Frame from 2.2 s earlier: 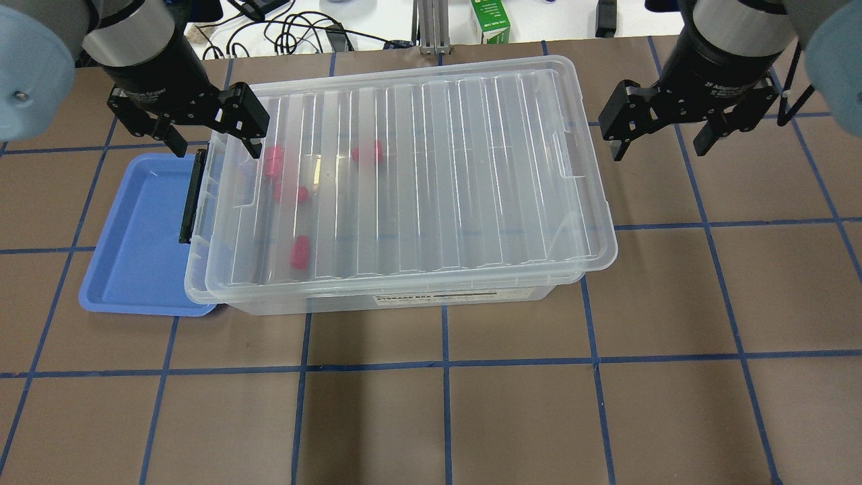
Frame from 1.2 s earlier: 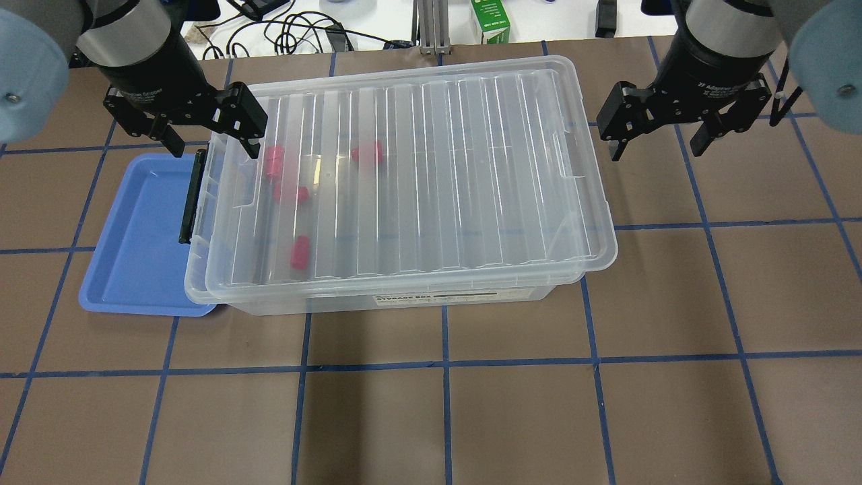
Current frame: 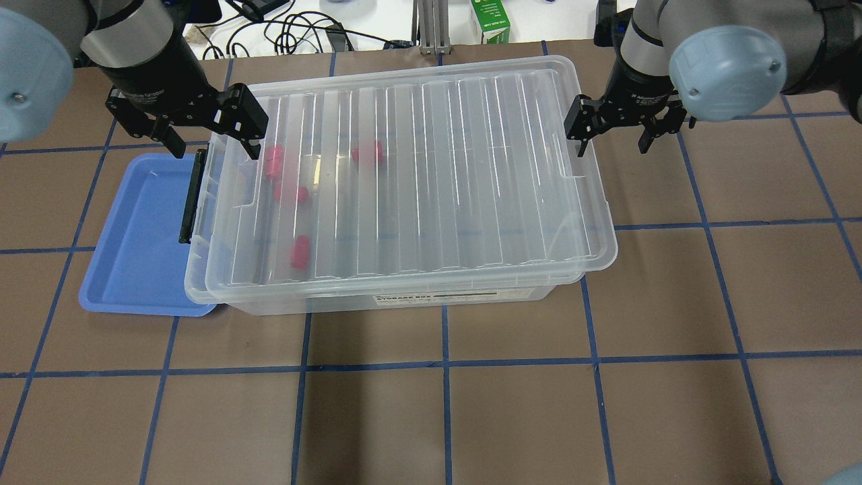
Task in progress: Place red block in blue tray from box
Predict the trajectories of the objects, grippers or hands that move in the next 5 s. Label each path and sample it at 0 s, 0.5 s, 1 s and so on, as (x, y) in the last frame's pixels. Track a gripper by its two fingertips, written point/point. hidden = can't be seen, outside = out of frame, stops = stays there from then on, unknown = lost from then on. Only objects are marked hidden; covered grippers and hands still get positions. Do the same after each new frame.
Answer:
clear plastic box lid: (403, 175) (403, 175) (403, 175) (412, 175) (437, 173) (462, 172) (485, 170) (509, 169) (525, 168) (533, 168) (533, 168)
robot's left gripper: (187, 152)/(255, 153) (186, 153)/(255, 154) (185, 154)/(254, 155) (185, 154)/(254, 155) (185, 154)/(254, 155) (185, 153)/(254, 154) (185, 154)/(254, 155) (185, 153)/(254, 154) (185, 153)/(254, 154) (186, 155)/(255, 156) (195, 169)/(261, 170)
robot's right gripper: (581, 152)/(639, 149) (578, 157)/(634, 154) (579, 159)/(635, 156) (589, 157)/(646, 152) (616, 152)/(673, 149) (638, 150)/(695, 146) (657, 148)/(714, 144) (688, 149)/(746, 144) (703, 150)/(761, 142) (710, 145)/(770, 138) (731, 141)/(798, 133)

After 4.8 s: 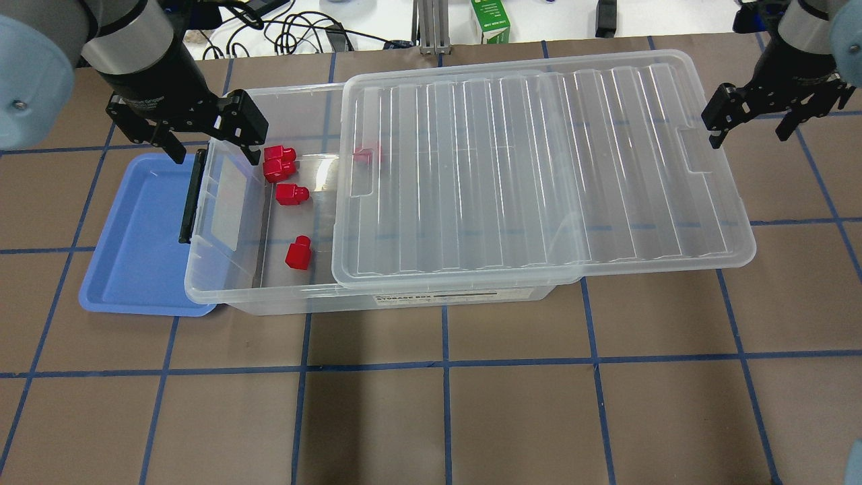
red block: (299, 252) (299, 252) (299, 252) (299, 252) (299, 252) (299, 252) (299, 252) (299, 252) (299, 252) (299, 251) (247, 229)
robot's left gripper: (189, 159)/(256, 160) (215, 186)/(275, 189) (240, 211)/(293, 215) (251, 224)/(302, 228) (264, 229)/(313, 233) (267, 238)/(315, 241) (273, 244)/(319, 246) (275, 249)/(321, 250) (282, 256)/(320, 257) (293, 256)/(311, 256) (275, 230)/(294, 229)
robot's right gripper: (718, 142)/(782, 135) (744, 145)/(815, 138) (745, 155)/(815, 149) (751, 153)/(822, 148) (751, 150)/(821, 146) (751, 151)/(821, 146) (751, 152)/(822, 147) (750, 154)/(820, 149) (750, 155)/(819, 151) (747, 161)/(816, 157) (746, 161)/(815, 157)

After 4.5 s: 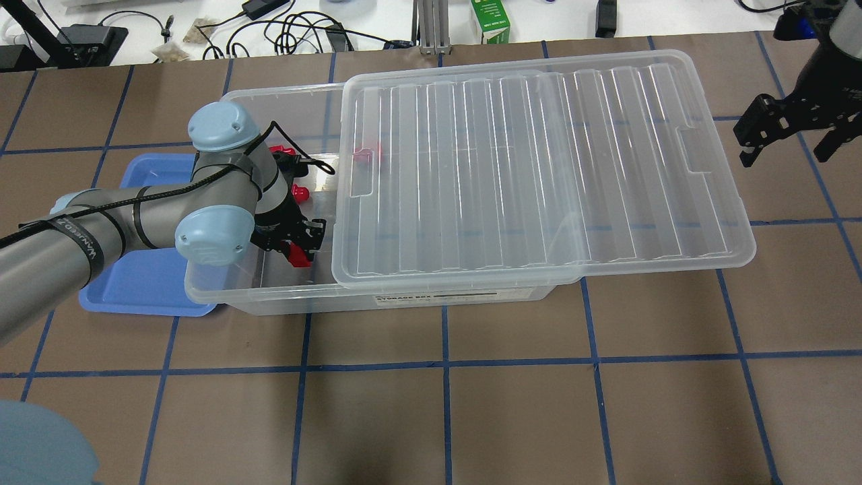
clear plastic box lid: (533, 168) (533, 168) (533, 168) (533, 168) (533, 168) (531, 168) (513, 168) (485, 169) (456, 172) (423, 174) (411, 175)
red block: (299, 251) (245, 228) (191, 205) (149, 193) (141, 209) (144, 220) (154, 224) stops
robot's left gripper: (293, 256)/(310, 255) (274, 229)/(293, 228) (210, 192)/(231, 191) (126, 198)/(144, 200) (124, 214)/(140, 217) (141, 225)/(155, 228) (140, 224)/(164, 229) (124, 212)/(158, 219) (104, 201)/(142, 210) (131, 177)/(181, 184) (188, 173)/(247, 173)
robot's right gripper: (746, 161)/(816, 157) (746, 161)/(815, 157) (758, 159)/(828, 154) (765, 161)/(830, 156) (747, 161)/(808, 157) (728, 160)/(786, 155) (712, 157)/(769, 155) (677, 154)/(733, 155) (646, 154)/(703, 156) (619, 156)/(676, 159) (606, 157)/(663, 161)

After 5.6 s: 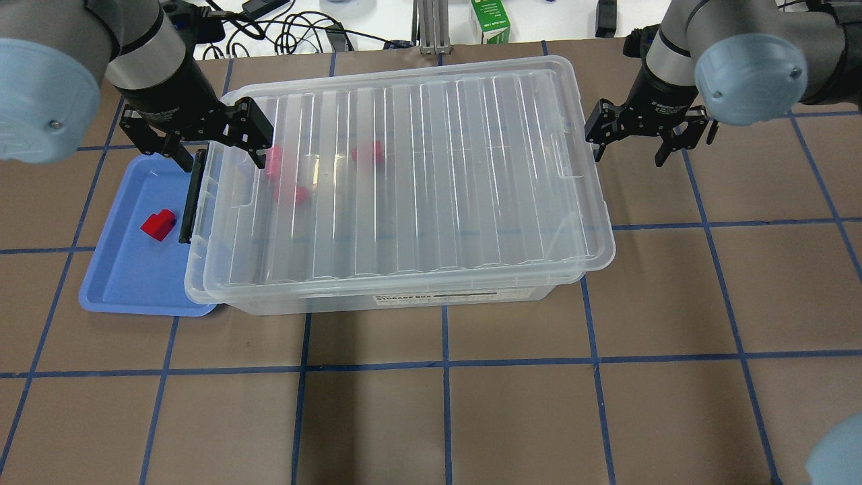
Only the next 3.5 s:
robot's right gripper: (598, 157)/(655, 162) (599, 151)/(656, 156) (607, 136)/(673, 140) (622, 143)/(696, 148) (612, 151)/(686, 154) (611, 160)/(684, 163) stops

